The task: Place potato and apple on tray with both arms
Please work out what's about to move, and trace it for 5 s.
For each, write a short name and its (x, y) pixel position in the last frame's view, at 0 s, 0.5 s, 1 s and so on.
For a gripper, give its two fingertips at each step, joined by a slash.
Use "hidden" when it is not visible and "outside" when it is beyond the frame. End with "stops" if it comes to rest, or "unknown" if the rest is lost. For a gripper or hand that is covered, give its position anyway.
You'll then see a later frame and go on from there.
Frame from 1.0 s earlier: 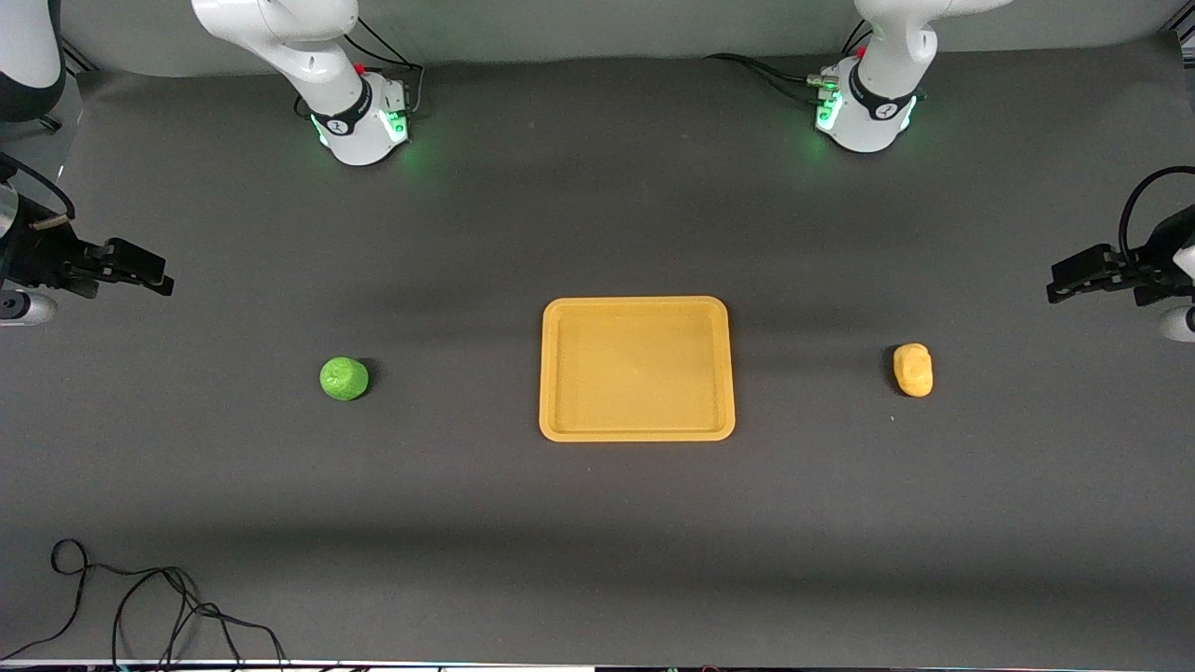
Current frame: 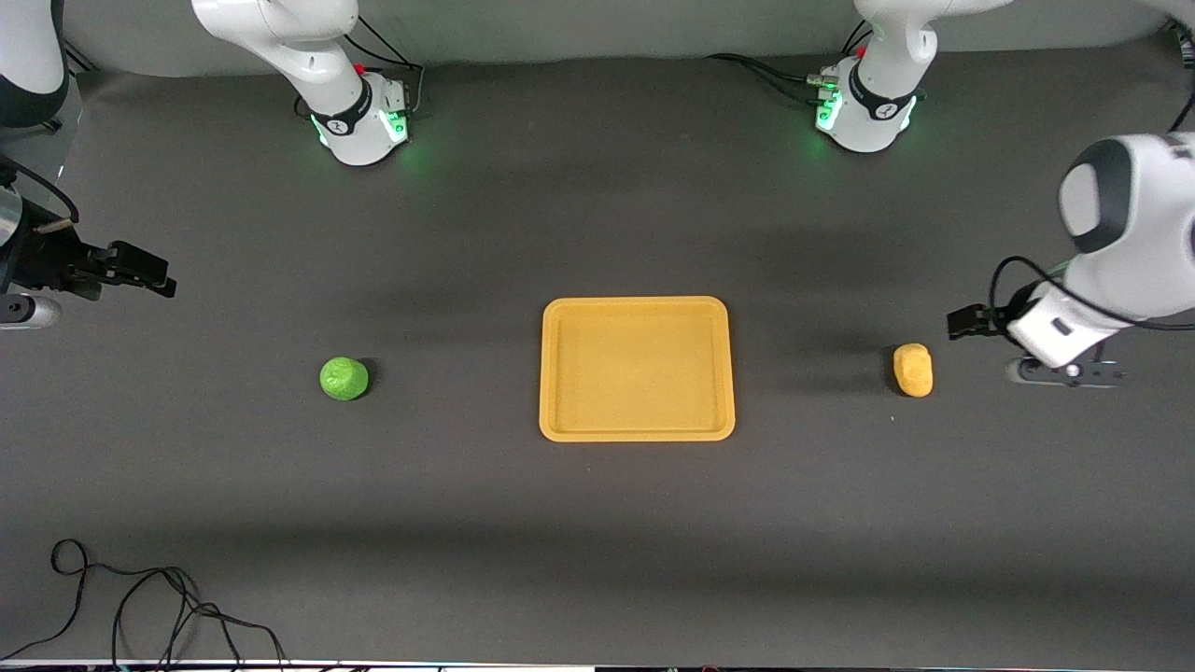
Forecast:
green apple: (344, 379) (344, 379) (344, 379) (344, 379) (344, 379) (344, 379) (328, 381) (253, 356) (352, 358) (524, 351) (601, 361)
yellow potato: (913, 370) (913, 370) (911, 371) (903, 384) (777, 373) (717, 364) (708, 361) stops
robot's left gripper: (952, 334)/(1013, 337) (896, 341)/(946, 344) (894, 362)/(930, 366) (891, 376)/(920, 378) (764, 366)/(794, 366) (702, 354)/(729, 353) (694, 353)/(721, 353) (693, 365)/(744, 364) (917, 335)/(983, 335) (1077, 312)/(1145, 314) (1081, 311)/(1158, 314)
robot's right gripper: (102, 293)/(171, 291) (158, 313)/(223, 307) (207, 315)/(268, 310) (260, 351)/(313, 348) (300, 385)/(348, 383) (316, 386)/(360, 385) (317, 387)/(352, 385) (237, 361)/(281, 358) (311, 366)/(357, 365) (541, 342)/(583, 350) (611, 369)/(647, 375)

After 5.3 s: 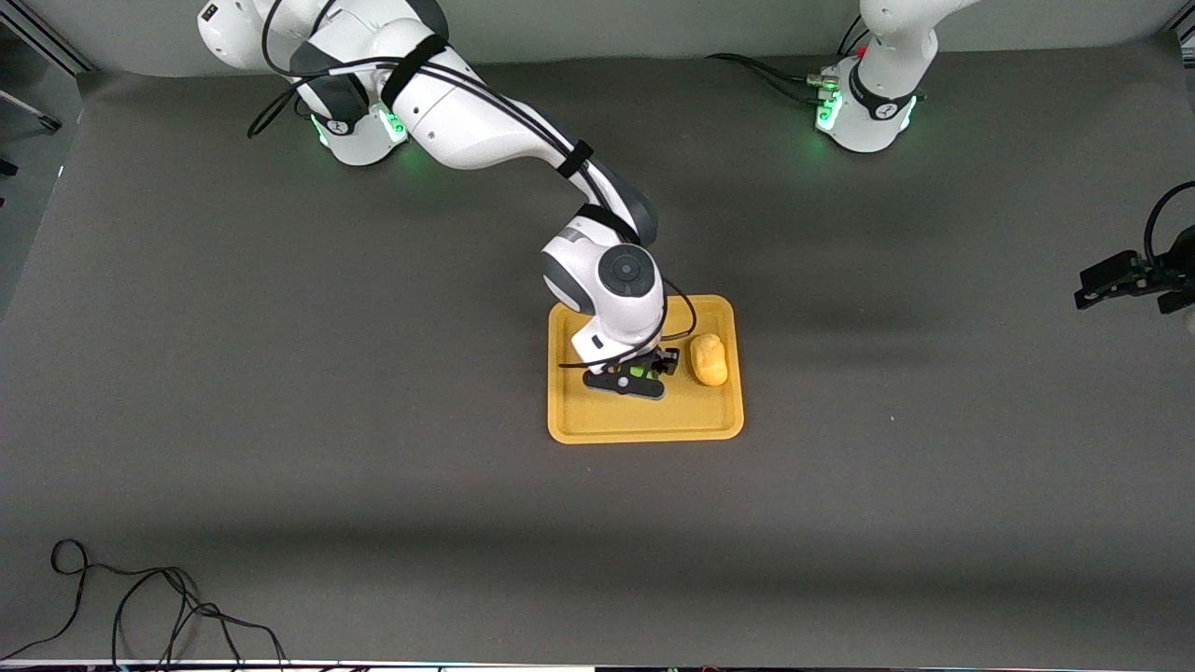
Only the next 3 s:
robot's left gripper: (1083, 300)/(1160, 304) (1040, 287)/(1124, 299) (1044, 277)/(1129, 288) stops
robot's right gripper: (617, 370)/(653, 375) (612, 371)/(662, 379) (548, 332)/(609, 347) (343, 335)/(411, 344) (154, 317)/(222, 320) (91, 304)/(160, 305) (92, 302)/(161, 303)

